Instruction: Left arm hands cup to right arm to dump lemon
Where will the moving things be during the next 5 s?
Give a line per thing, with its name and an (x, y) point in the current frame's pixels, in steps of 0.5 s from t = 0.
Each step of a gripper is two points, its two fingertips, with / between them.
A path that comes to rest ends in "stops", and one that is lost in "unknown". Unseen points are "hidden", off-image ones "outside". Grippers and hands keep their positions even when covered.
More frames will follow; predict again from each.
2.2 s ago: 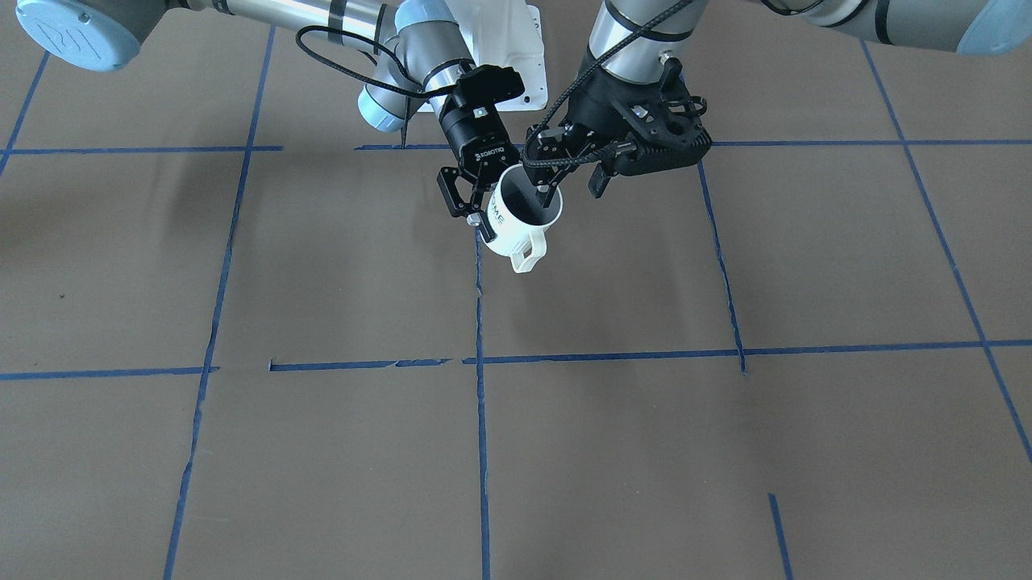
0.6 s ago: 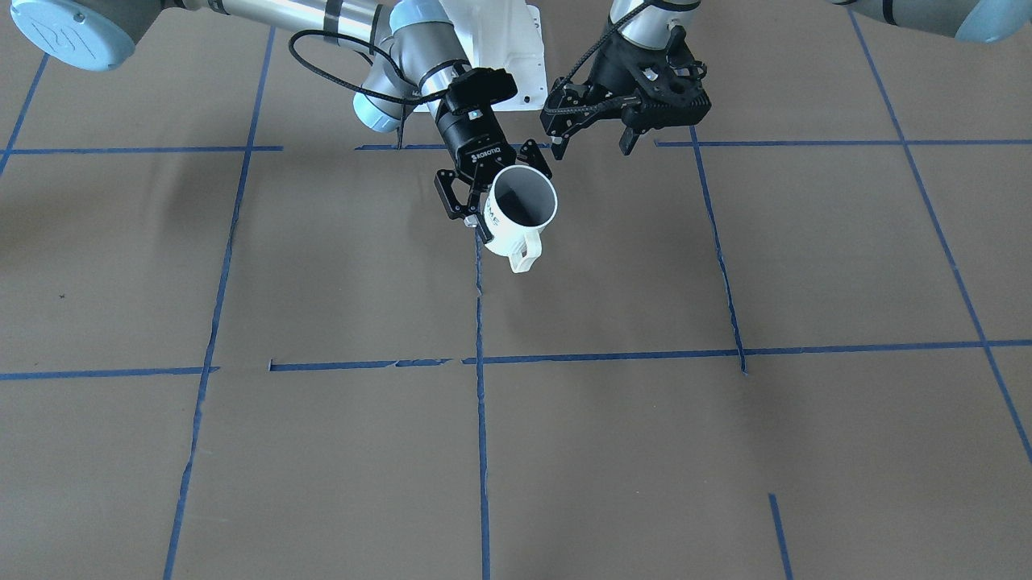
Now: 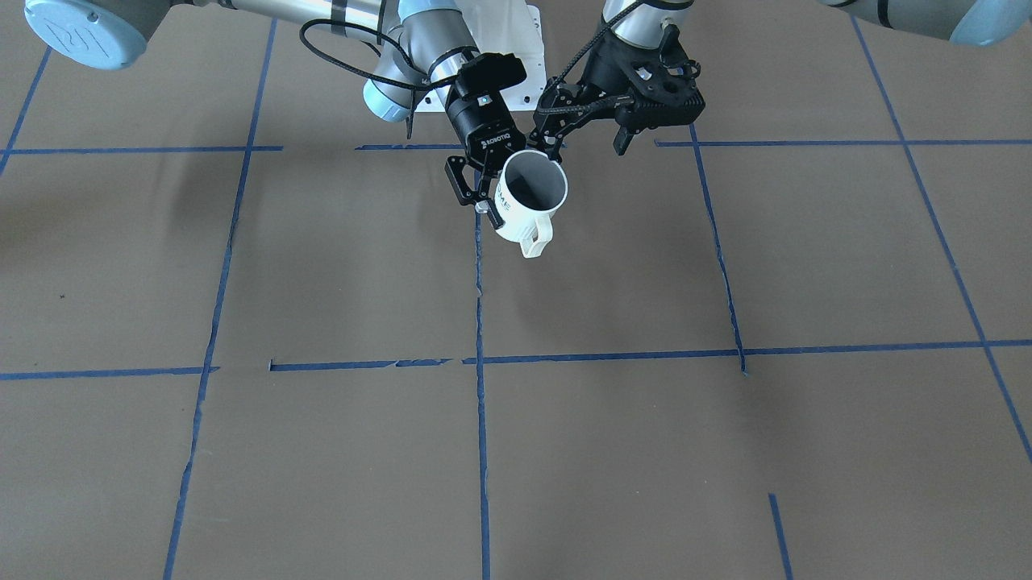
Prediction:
white mug: (529, 200) (529, 197) (532, 193) (535, 189) (537, 187) (538, 188) (542, 193) (566, 221) (607, 267) (682, 260) (763, 244)
robot's left gripper: (613, 154)/(551, 159) (611, 155)/(548, 159) (604, 164)/(541, 170) (598, 168)/(541, 174) (576, 177)/(561, 179) (575, 177)/(562, 179) (572, 179)/(569, 179) (586, 199)/(584, 199) (666, 266)/(663, 266) (775, 277)/(772, 277) (850, 241)/(848, 241)
robot's right gripper: (554, 205)/(503, 227) (554, 202)/(503, 223) (562, 193)/(510, 214) (563, 192)/(512, 213) (562, 192)/(511, 214) (564, 192)/(513, 212) (563, 189)/(507, 212) (561, 190)/(505, 212) (565, 181)/(510, 204) (562, 216)/(500, 244) (502, 315)/(431, 340)

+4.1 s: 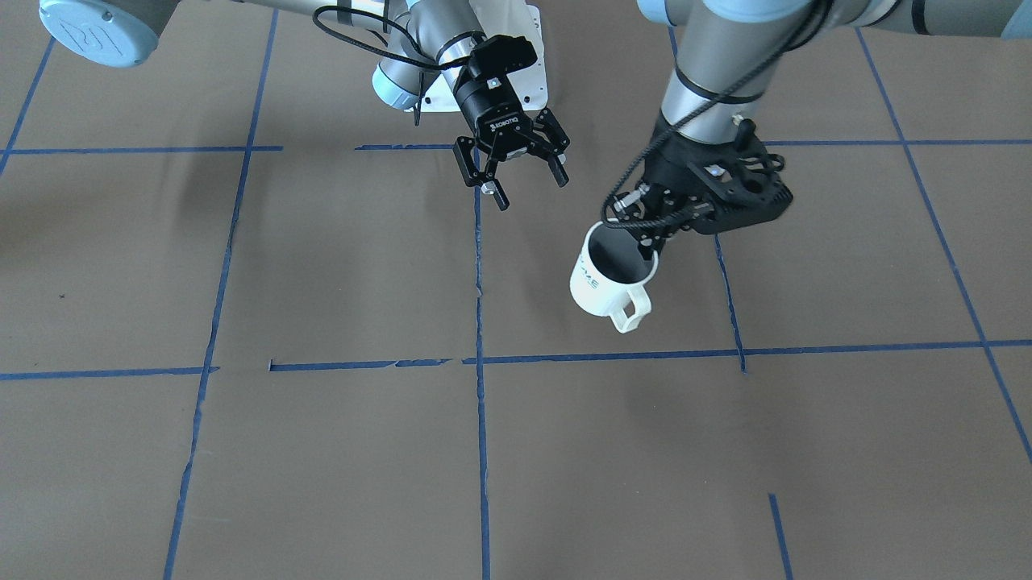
white mug: (613, 274) (693, 258) (774, 242) (854, 225) (862, 243) (863, 263) stops
robot's left gripper: (682, 272)/(679, 272) (787, 273)/(784, 273) (861, 236)/(858, 236) (895, 215)/(893, 215) (899, 247)/(897, 247) (901, 257)/(896, 257) (931, 254)/(894, 251) outside outside outside outside
robot's right gripper: (566, 180)/(510, 204) (558, 230)/(495, 257) (489, 324)/(417, 349) (374, 353)/(292, 377) (233, 328)/(146, 362) (135, 287)/(51, 323) (108, 285)/(25, 320) (25, 286)/outside outside outside outside

